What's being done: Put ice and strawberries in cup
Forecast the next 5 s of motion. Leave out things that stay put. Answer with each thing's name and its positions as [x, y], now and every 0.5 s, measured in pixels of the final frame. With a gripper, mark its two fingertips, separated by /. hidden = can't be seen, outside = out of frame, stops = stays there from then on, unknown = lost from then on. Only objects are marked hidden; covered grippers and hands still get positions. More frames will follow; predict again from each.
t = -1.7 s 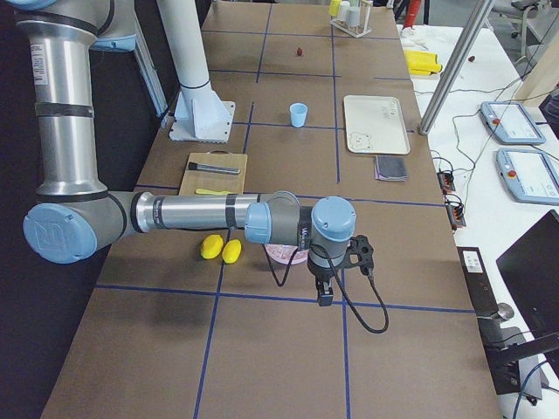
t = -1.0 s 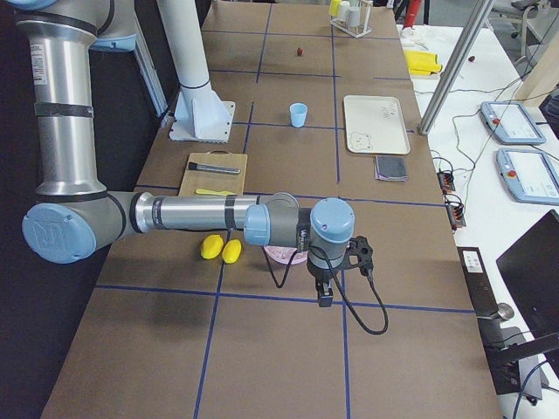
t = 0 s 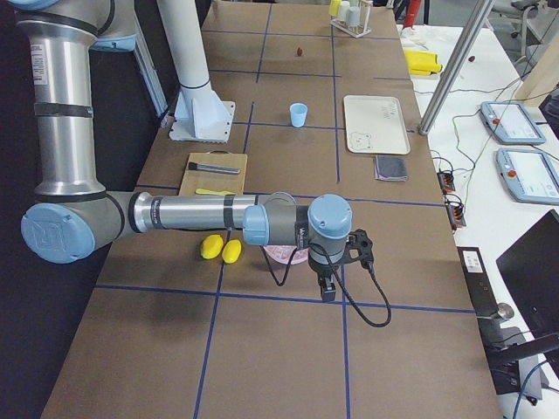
robot's right gripper: [318, 262]/[324, 293] [309, 223]/[313, 251] [306, 200]/[299, 224] [292, 212]/[280, 233] [289, 209]/[275, 226] [295, 214]/[282, 231] [295, 215]/[282, 231] [293, 215]/[280, 231] [292, 218]/[280, 232] [291, 220]/[281, 232] [290, 222]/[283, 231]

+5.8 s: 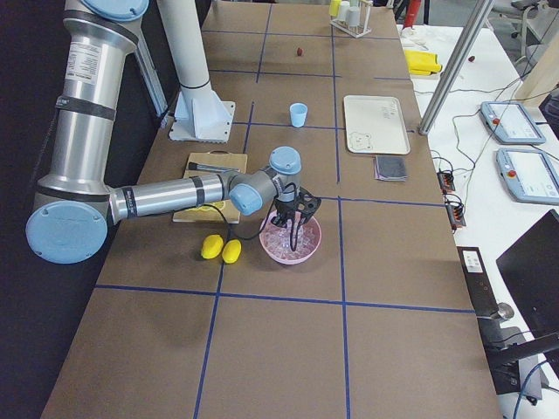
clear ice cube: [281, 226] [290, 192] [296, 156] [297, 117] [295, 104] hidden hidden hidden hidden hidden hidden
robot's right gripper: [289, 219]/[285, 226] [292, 198]/[288, 204] [303, 143]/[300, 149] [304, 105]/[301, 110] [301, 99]/[298, 104] [299, 100]/[294, 107] [305, 98]/[298, 108] [319, 120]/[312, 132] [316, 165]/[315, 178] [298, 206]/[304, 220] [289, 222]/[298, 239]

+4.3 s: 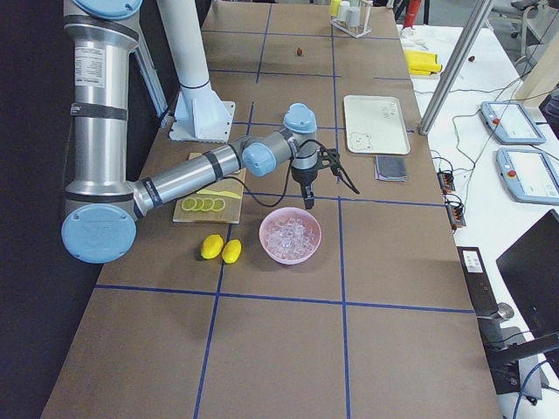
clear ice cube: [292, 244] [292, 244] [292, 244] [292, 244] [292, 244] [292, 236] [292, 228] [293, 218] [295, 169] [297, 120] [297, 106]
robot's right gripper: [305, 194]/[308, 208] [291, 220]/[298, 235] [288, 223]/[297, 240] [283, 228]/[291, 243] [282, 234]/[290, 247] [282, 236]/[289, 248] [285, 239]/[287, 244] [288, 216]/[291, 220] [297, 159]/[299, 164] [299, 112]/[298, 117] [299, 100]/[298, 104]

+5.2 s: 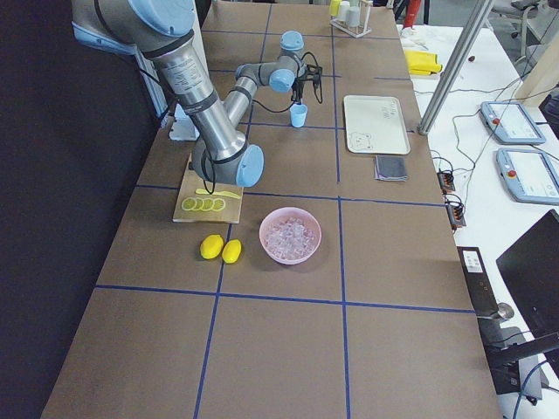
clear ice cube: [300, 234] [300, 234] [300, 234] [300, 234] [300, 234] [300, 234] [300, 234] [300, 234] [300, 234] [300, 234] [300, 216]
robot's right gripper: [299, 100]/[298, 104] [299, 100]/[297, 106] [301, 97]/[298, 109] [312, 121]/[309, 134] [314, 165]/[313, 180] [304, 198]/[303, 214] [300, 215]/[301, 232] [299, 217]/[300, 233] [298, 219]/[298, 233] [299, 222]/[300, 234] [299, 225]/[300, 230]

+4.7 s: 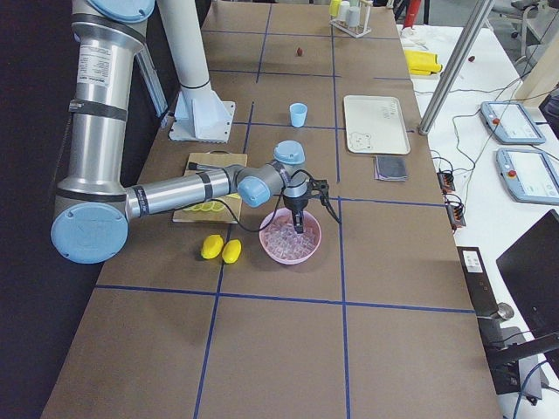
clear ice cube: [300, 234] [300, 200] [301, 166] [302, 132] [296, 107] [294, 99] [294, 103] [294, 107] hidden hidden hidden
robot's left gripper: outside/[310, 3] outside/[310, 3] outside/[310, 3] outside/[310, 3] outside/[310, 3] outside/[310, 3] outside/[310, 3] outside/[310, 3] [310, 6]/[310, 13] [306, 36]/[306, 44] [301, 45]/[302, 53]
robot's right gripper: [299, 222]/[300, 233] [298, 220]/[299, 225] [301, 187]/[301, 192] [307, 129]/[306, 134] [302, 94]/[300, 99] [295, 96]/[293, 100] [297, 102]/[295, 105] [299, 100]/[295, 109] [311, 94]/[304, 110] [330, 116]/[325, 136] [333, 124]/[329, 145]

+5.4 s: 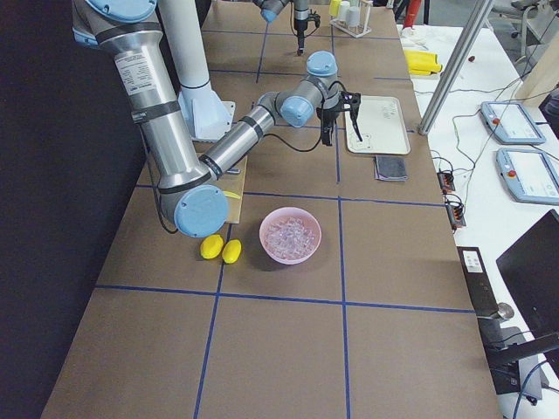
red strawberry: [300, 51] [300, 51] [300, 51] [300, 51] [300, 51] [302, 53] [302, 59] [301, 74] [299, 88] hidden hidden
robot's left gripper: [299, 45]/[300, 53] [300, 45]/[301, 53] [300, 47]/[301, 54] [300, 49]/[301, 54] [300, 50]/[300, 54] [300, 51]/[300, 54] [308, 57]/[309, 59] [304, 77]/[306, 78] [299, 90]/[300, 91] [294, 100]/[295, 101] [295, 100]/[297, 101]
robot's right gripper: [333, 124]/[329, 145] [333, 124]/[329, 144] [332, 123]/[328, 143] [332, 123]/[328, 143] [332, 123]/[328, 143] [332, 122]/[328, 143] [333, 126]/[329, 147] [336, 136]/[332, 158] stops

